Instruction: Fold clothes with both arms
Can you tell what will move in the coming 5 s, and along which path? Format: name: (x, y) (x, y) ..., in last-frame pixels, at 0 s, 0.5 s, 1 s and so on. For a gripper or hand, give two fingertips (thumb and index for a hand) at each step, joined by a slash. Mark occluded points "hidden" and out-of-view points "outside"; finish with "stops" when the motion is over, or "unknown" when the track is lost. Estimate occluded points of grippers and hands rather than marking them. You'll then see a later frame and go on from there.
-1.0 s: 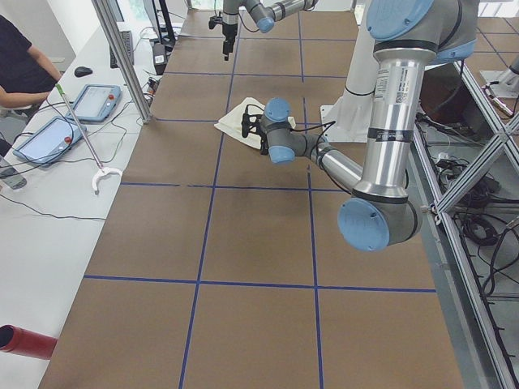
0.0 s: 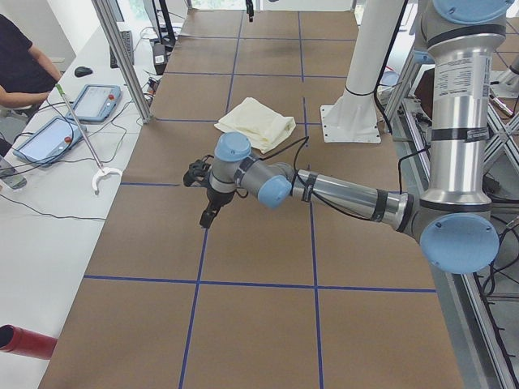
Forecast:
human hand on the left: (50, 92)/(54, 95) (50, 91)/(53, 94) (50, 89)/(53, 93) (53, 72)/(56, 77) (56, 55)/(60, 61) (57, 49)/(61, 56) (57, 62)/(60, 72) (57, 75)/(58, 88) (57, 84)/(59, 99) (58, 87)/(62, 99) (59, 89)/(65, 100)
human hand on the right: outside outside outside outside outside (65, 63)/(66, 70) outside outside outside outside (56, 79)/(53, 85)
robot's left gripper: (206, 229)/(220, 209) (203, 280)/(219, 254) (206, 275)/(218, 248) (207, 273)/(217, 245) (196, 267)/(203, 240) (192, 266)/(199, 238) (193, 266)/(198, 237) (194, 264)/(196, 236) (193, 263)/(196, 235) (194, 264)/(197, 236) (207, 265)/(211, 238)
robot's right gripper: (252, 22)/(250, 14) (265, 13)/(263, 7) (266, 11)/(265, 5) (265, 9)/(265, 3) (257, 9)/(257, 3) (255, 9)/(255, 4) stops

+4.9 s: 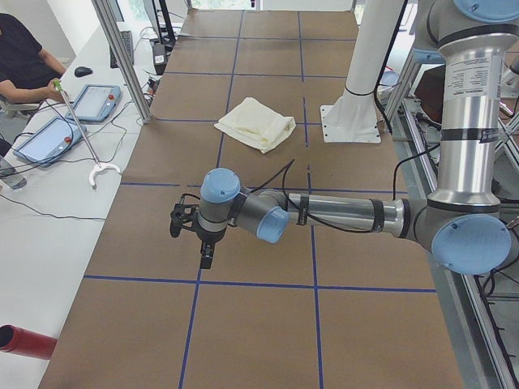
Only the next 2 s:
robot's left gripper: (204, 265)/(208, 238) (214, 260)/(221, 235) (224, 266)/(235, 242) (221, 276)/(232, 250) (217, 271)/(227, 244)

